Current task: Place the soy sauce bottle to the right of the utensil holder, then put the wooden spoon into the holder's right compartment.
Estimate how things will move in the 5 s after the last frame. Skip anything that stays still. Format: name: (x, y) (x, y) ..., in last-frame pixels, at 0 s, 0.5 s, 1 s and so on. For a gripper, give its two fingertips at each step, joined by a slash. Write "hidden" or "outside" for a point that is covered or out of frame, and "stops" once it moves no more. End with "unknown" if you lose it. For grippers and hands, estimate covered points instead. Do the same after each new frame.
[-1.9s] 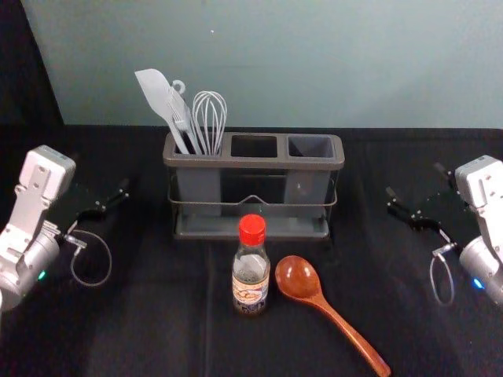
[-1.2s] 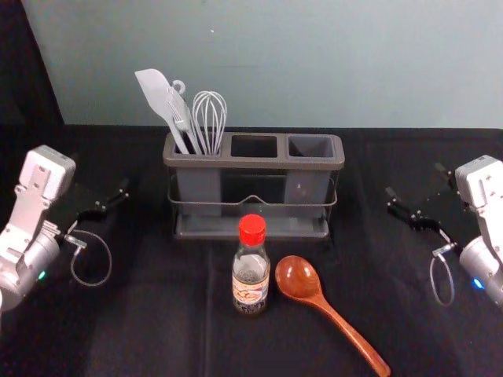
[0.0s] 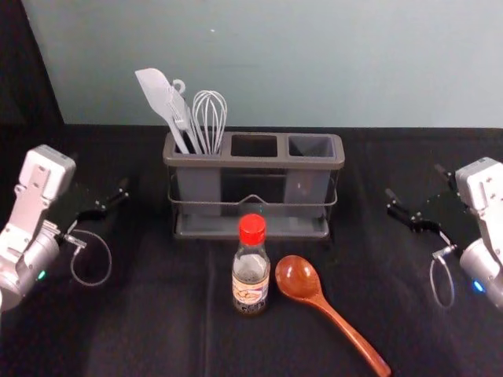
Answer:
soy sauce bottle with red cap: (251, 267) (251, 267) (251, 267) (251, 267) (251, 267) (251, 267) (251, 267) (250, 266) (266, 251) (332, 241) (380, 221)
robot's right gripper: (393, 195)/(439, 171) (390, 214)/(439, 189) (339, 242)/(386, 209) (283, 258)/(327, 219) (248, 252)/(291, 212) (228, 246)/(270, 208) (229, 239)/(262, 210) (239, 233)/(255, 218) (261, 216)/(279, 201) (332, 204)/(350, 193) (379, 186)/(398, 176)

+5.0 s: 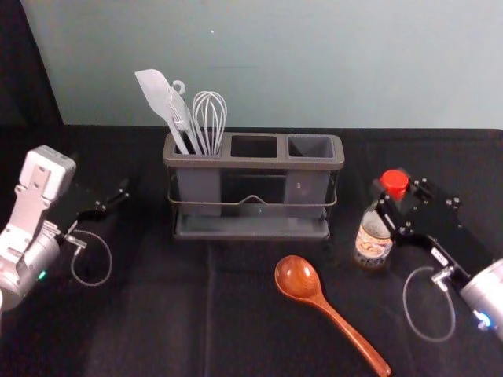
soy sauce bottle with red cap: (380, 221) (378, 202) (375, 190) (368, 189) (361, 188) (357, 188) stops
robot's right gripper: (379, 186)/(398, 176) (380, 165)/(398, 157) (375, 150)/(391, 143) (368, 147)/(384, 140) (366, 149)/(383, 142) (367, 145)/(398, 133) (361, 137)/(407, 116) (308, 205)/(352, 178) (291, 258)/(333, 232) (291, 257)/(334, 231) (284, 272)/(326, 243)

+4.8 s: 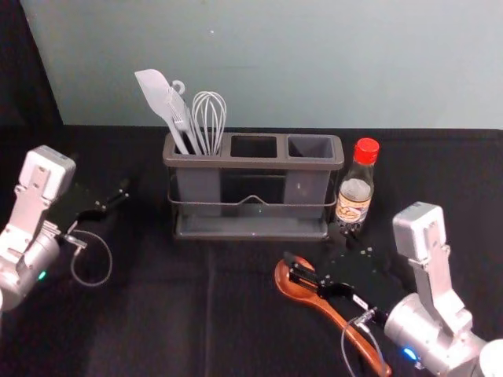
wooden spoon: (325, 308) (324, 308) (323, 307) (322, 307) (322, 306) (321, 306) (321, 306) (321, 306) (322, 304) (334, 295) (353, 265)
robot's right gripper: (289, 258)/(331, 230) (291, 279)/(334, 252) (279, 279)/(320, 255) (274, 282)/(315, 257) (274, 281)/(315, 255) (272, 282)/(314, 256) (273, 284)/(314, 258) (273, 287)/(314, 261) (274, 285)/(311, 261) (286, 270)/(323, 248) (317, 231)/(358, 211)

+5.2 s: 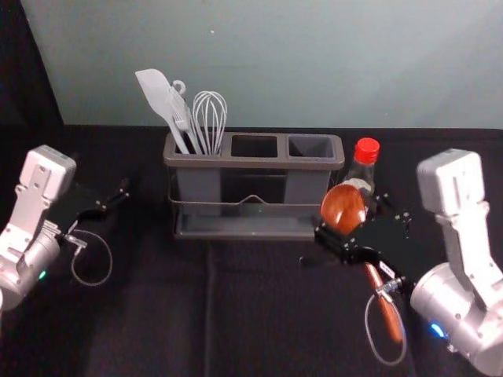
wooden spoon: (360, 251) (359, 231) (355, 206) (351, 181) (347, 156) (328, 99) (315, 85) (305, 82) (297, 84) (299, 106) (301, 127)
robot's right gripper: (319, 216)/(362, 194) (320, 203)/(364, 175) (319, 203)/(363, 176) (319, 201)/(364, 174) (309, 129)/(356, 99) (290, 63)/(339, 31) (282, 37)/(328, 5) (272, 41)/(315, 11) (264, 59)/(306, 31) (271, 83)/(311, 58) (275, 100)/(314, 76)

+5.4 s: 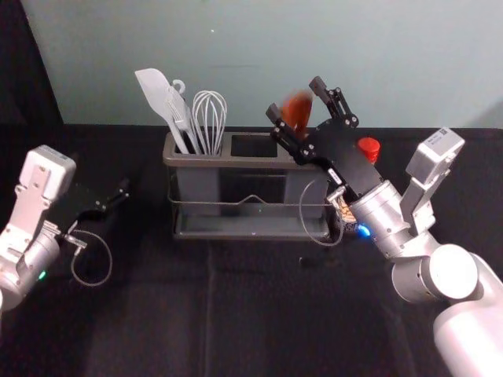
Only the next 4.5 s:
robot's right gripper: (274, 109)/(317, 82) (271, 85)/(321, 53) (326, 42)/(380, 10) (397, 48)/(454, 24) (407, 116)/(457, 98) (388, 155)/(433, 138) stops

